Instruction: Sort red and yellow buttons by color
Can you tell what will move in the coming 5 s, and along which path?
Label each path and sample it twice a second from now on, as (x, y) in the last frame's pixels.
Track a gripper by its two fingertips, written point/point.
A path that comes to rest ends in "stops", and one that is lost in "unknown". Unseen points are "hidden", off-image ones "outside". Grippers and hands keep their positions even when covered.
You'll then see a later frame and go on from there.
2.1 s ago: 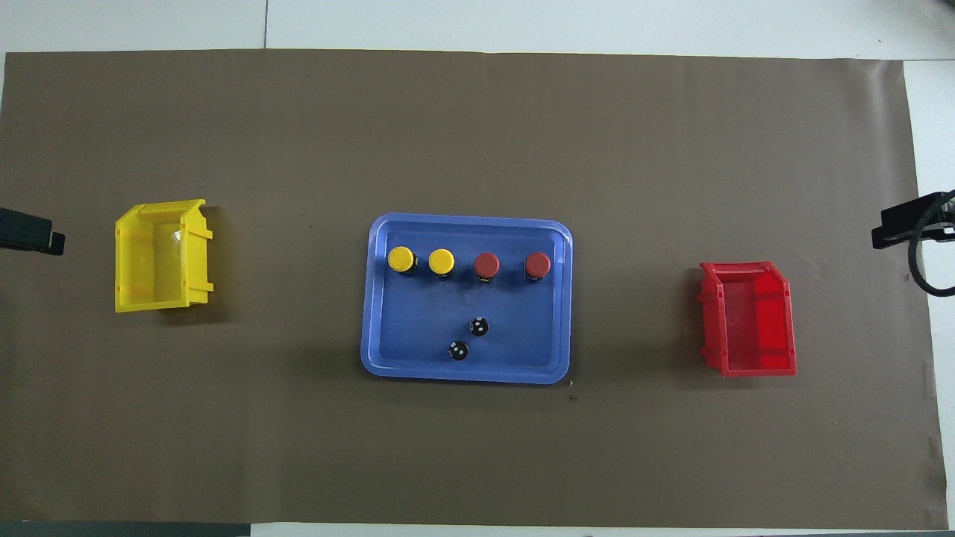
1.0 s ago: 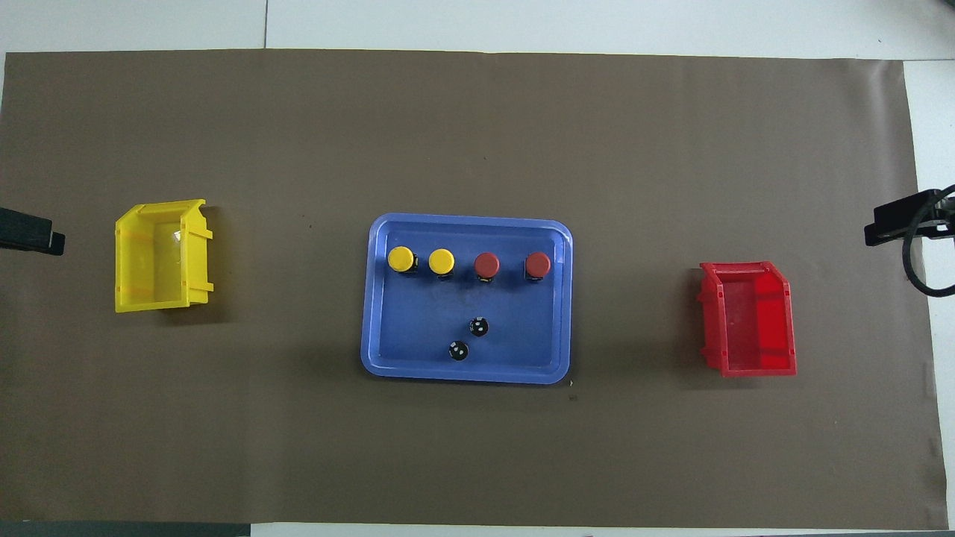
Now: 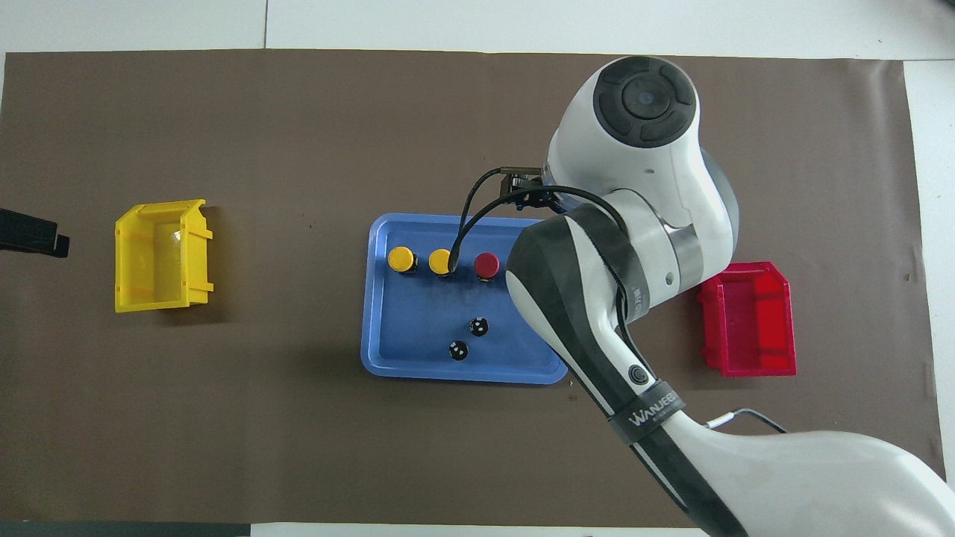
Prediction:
red button: hidden (537, 265) (537, 265) hidden hidden (677, 251) (712, 283) (755, 323) (753, 326) (758, 334) (758, 334)
robot's left gripper: (57, 246)/outside (56, 246)/outside (55, 244)/outside (63, 236)/outside (74, 236)/outside (234, 207)/(163, 215) (384, 216)/(329, 227) (422, 237)/(370, 248) (422, 247)/(380, 256) (421, 254)/(381, 263) (415, 253)/(379, 261)
robot's right gripper: (588, 208)/(524, 202) (571, 239)/(516, 235) (567, 256)/(519, 253) (561, 263)/(519, 261) (551, 263)/(527, 263) (617, 237)/(589, 238) (823, 295)/(795, 299) (783, 314)/(758, 317) (767, 322)/(743, 325) (774, 330)/(750, 333) (773, 331)/(748, 333)

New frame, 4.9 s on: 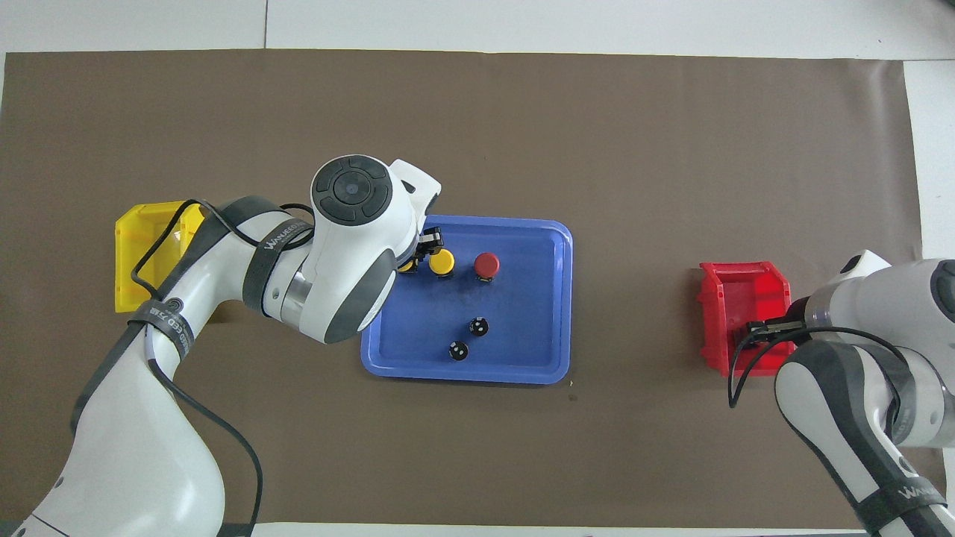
red button: (486, 265) (486, 265) (486, 265) (486, 265) (486, 265) (486, 265) (486, 265) hidden hidden (537, 249) (639, 243)
yellow button: (401, 260) (401, 260) (401, 260) (319, 256) (192, 245) (148, 245) (150, 260) (151, 272) (155, 276) stops
robot's left gripper: (416, 253)/(379, 261) (414, 253)/(381, 261) (409, 255)/(386, 261) (360, 257)/(333, 263) (166, 236)/(134, 240) (147, 234)/(119, 238) (142, 256)/(115, 258) (150, 267)/(124, 269) (160, 275)/(135, 277) (158, 247)/(97, 249) (109, 224)/(37, 220)
robot's right gripper: (773, 331)/(749, 333) (769, 331)/(744, 333) (775, 328)/(743, 331) (798, 299)/(762, 303) (745, 230)/(694, 233) (548, 219)/(502, 219) (518, 241)/(475, 242) (511, 257)/(469, 258) (507, 265)/(472, 267) (511, 257)/(486, 258) (661, 234)/(632, 236)

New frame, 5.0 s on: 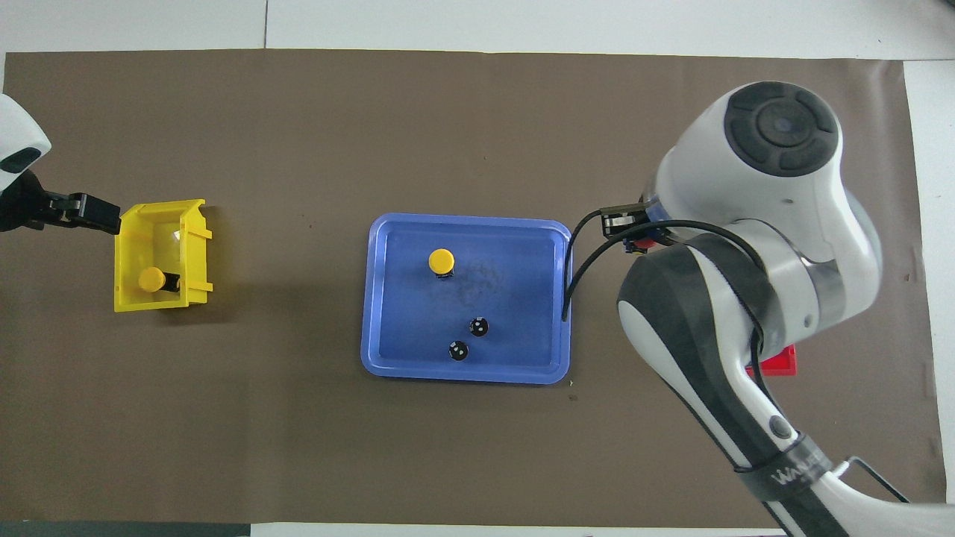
red button: (640, 243) (756, 268) (760, 284) (753, 293) stops
yellow button: (442, 263) (442, 263) (442, 263) (442, 263) (442, 263) (442, 263) (437, 261) (363, 238) (193, 190) (126, 192) (140, 221)
robot's left gripper: (109, 224)/(37, 220) (95, 221)/(13, 219) (353, 224)/(284, 235) (452, 245)/(395, 254) (461, 252)/(408, 260) (457, 253)/(416, 260) (448, 255)/(425, 260) (391, 225)/(366, 231) (201, 180)/(173, 183) (125, 183)/(97, 183) (144, 210)/(117, 210)
robot's right gripper: (662, 234)/(633, 236) (793, 261)/(765, 265) (785, 280)/(760, 285) (775, 289)/(750, 294) (763, 294)/(739, 299) (759, 294)/(736, 299) (766, 293)/(731, 300) (804, 265)/(755, 276) (919, 236)/(840, 245) outside/(894, 244) outside/(887, 248)

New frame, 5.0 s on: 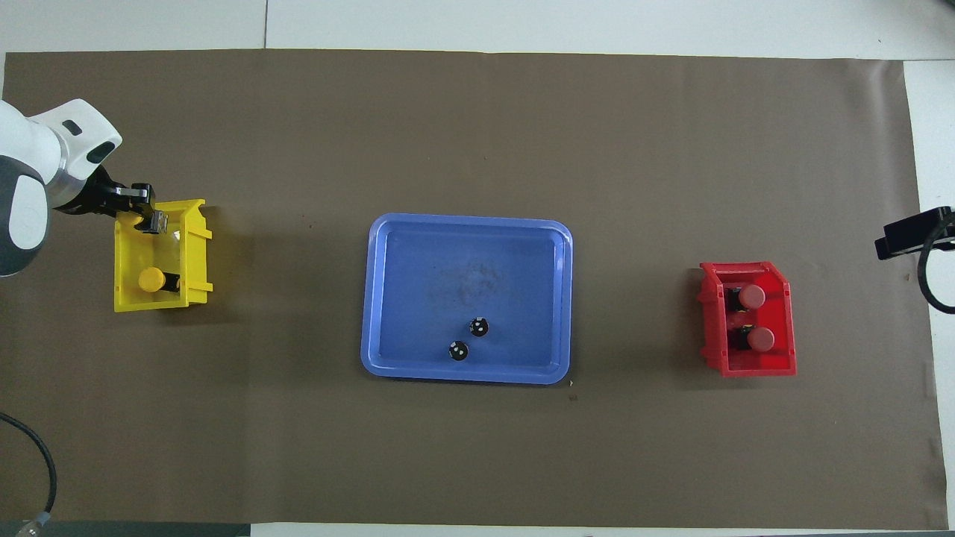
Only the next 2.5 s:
yellow button: (140, 221) (143, 232) (153, 237) (157, 234) stops
robot's left gripper: (144, 210)/(117, 210) (146, 225)/(120, 225) (159, 229)/(134, 228) (165, 226)/(138, 226) (168, 212)/(107, 209) (131, 190)/(61, 186)
robot's right gripper: outside/(887, 248) outside/(905, 247) stops

